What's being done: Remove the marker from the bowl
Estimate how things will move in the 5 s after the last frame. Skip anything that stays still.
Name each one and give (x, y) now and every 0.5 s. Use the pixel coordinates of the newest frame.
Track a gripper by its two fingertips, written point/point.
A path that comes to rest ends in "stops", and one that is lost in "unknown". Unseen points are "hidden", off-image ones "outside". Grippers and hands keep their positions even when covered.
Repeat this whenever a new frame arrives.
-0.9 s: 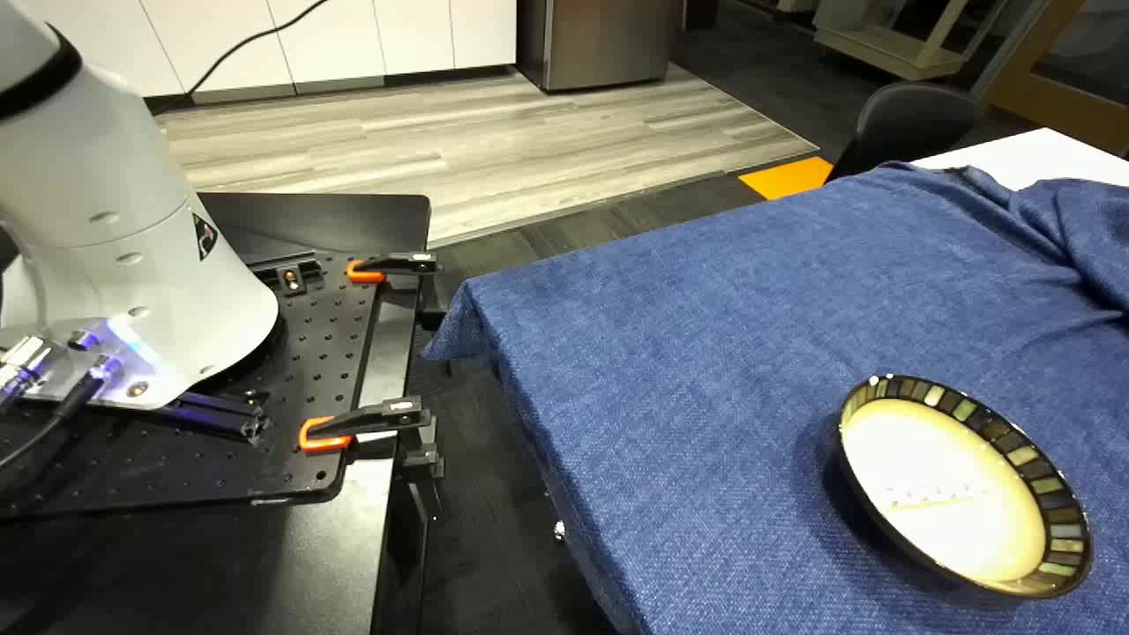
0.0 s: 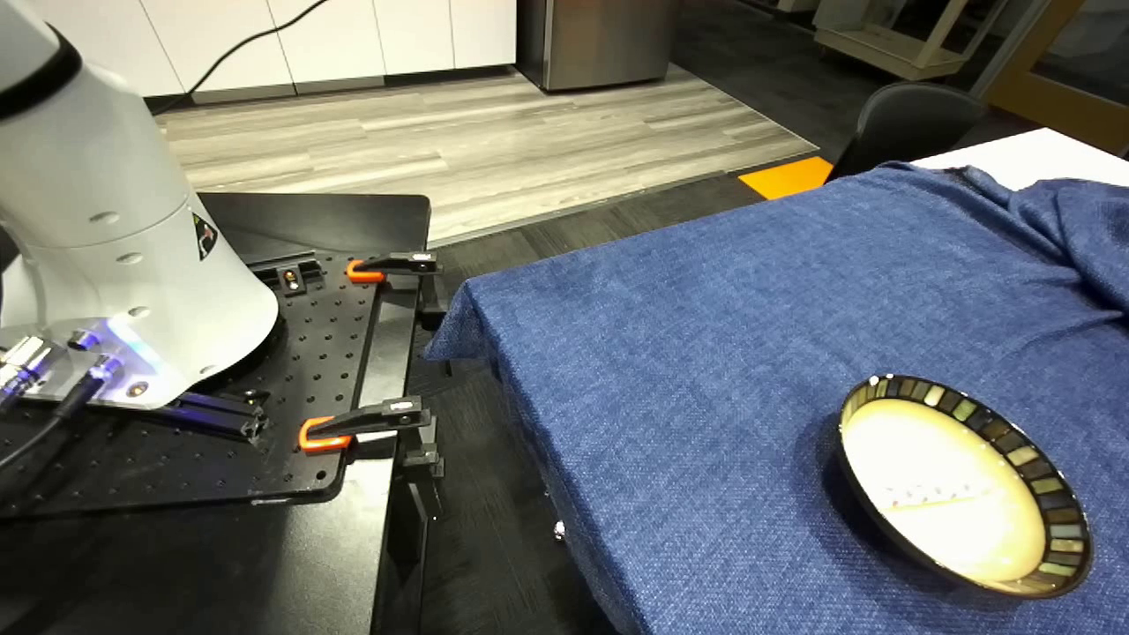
gripper: outside (959, 9)/outside outside/(1038, 59) outside/(1115, 208) (1127, 447)/(1013, 327) (1102, 459)/(992, 337) (1006, 459)/(927, 354) (959, 474)/(896, 381) (976, 496)/(905, 404) (977, 520)/(903, 427) (975, 522)/(902, 432)

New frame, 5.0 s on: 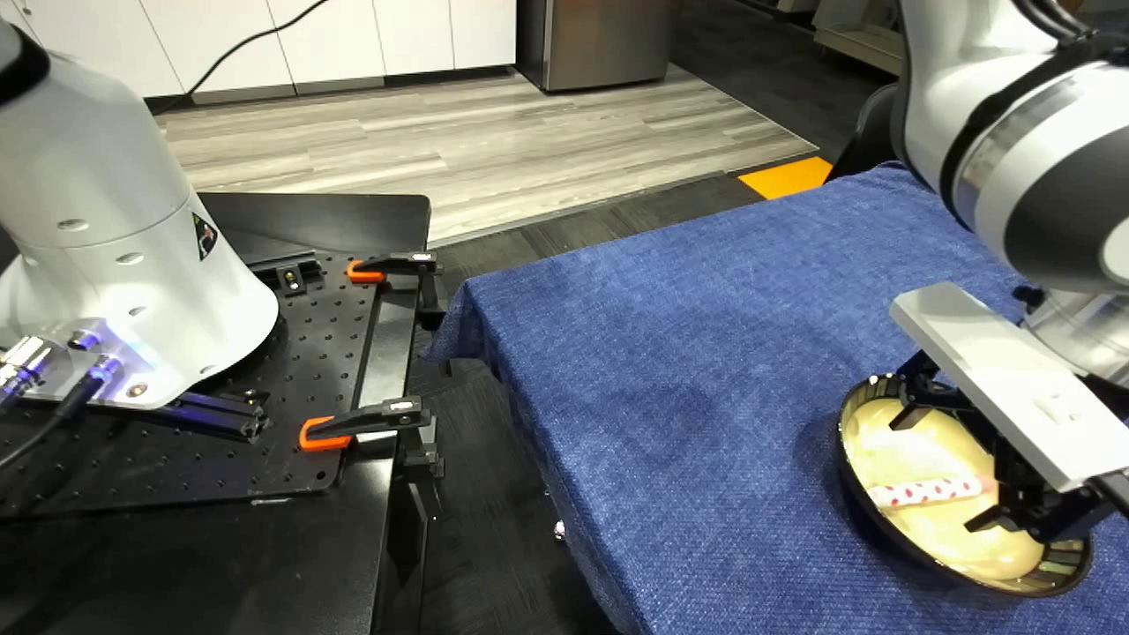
white marker with red dots: (935, 490) (935, 490) (935, 490) (924, 476) (953, 468) (981, 413) (913, 356) (822, 300) (763, 275) (753, 296) (746, 309)
gripper: (975, 522)/(902, 432) (967, 513)/(897, 426) (958, 509)/(898, 434) (944, 492)/(922, 465) (970, 483)/(954, 465) (1026, 430)/(1006, 413) (932, 323)/(914, 311) (822, 270)/(808, 261) (780, 282)/(770, 273) (775, 304)/(748, 274) (807, 269)/(768, 230)

